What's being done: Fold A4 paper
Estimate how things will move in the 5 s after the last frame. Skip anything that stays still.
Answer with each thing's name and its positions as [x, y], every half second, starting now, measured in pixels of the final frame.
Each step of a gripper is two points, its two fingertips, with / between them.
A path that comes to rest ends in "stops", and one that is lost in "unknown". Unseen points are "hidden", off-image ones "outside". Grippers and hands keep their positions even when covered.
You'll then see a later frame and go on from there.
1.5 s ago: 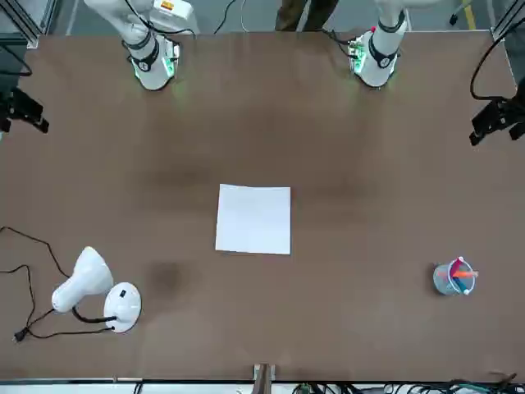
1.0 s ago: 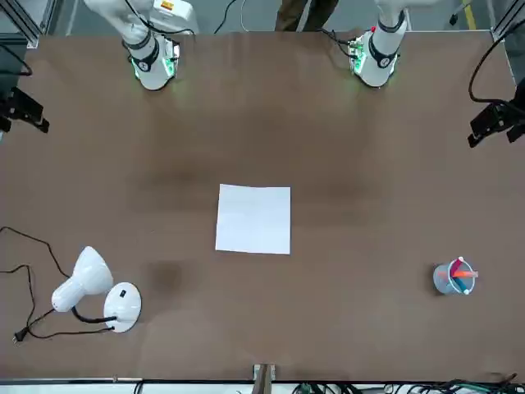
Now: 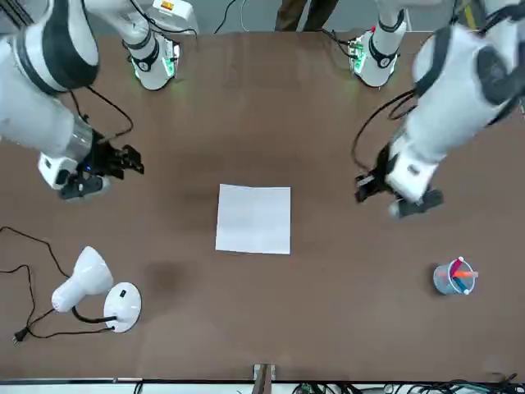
white paper sheet: [253, 219] [253, 219] [253, 219] [253, 219] [253, 219] [253, 219] [254, 219] [256, 218] [258, 218] [261, 217] [267, 217]
left gripper: [143, 167]/[142, 173] [167, 181]/[166, 189] [192, 196]/[190, 205] [210, 205]/[208, 214] [218, 206]/[216, 214] [219, 207]/[217, 214] [223, 206]/[222, 211] [227, 206]/[226, 211] [232, 205]/[231, 210] [237, 205]/[237, 210] [247, 201]/[246, 207]
right gripper: [356, 195]/[359, 202] [325, 208]/[328, 216] [294, 222]/[296, 230] [274, 230]/[276, 237] [272, 227]/[274, 233] stops

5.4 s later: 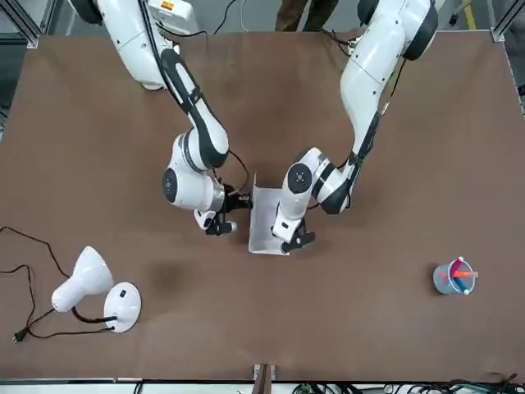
left gripper: [252, 199]/[251, 205] [257, 199]/[256, 205] [260, 193]/[260, 200] [262, 191]/[262, 197] [262, 194]/[262, 201] [264, 200]/[263, 208] [262, 210]/[262, 218] [261, 220]/[260, 229] [259, 231]/[260, 240] [238, 224]/[238, 233] [203, 205]/[203, 214]
right gripper: [272, 228]/[275, 235] [272, 228]/[275, 235] [283, 233]/[286, 240] [291, 238]/[294, 245] [297, 247]/[300, 255] [304, 258]/[307, 266] [323, 270]/[326, 278] [363, 264]/[367, 272] [415, 246]/[419, 254] [440, 222]/[443, 230] [446, 193]/[449, 201]

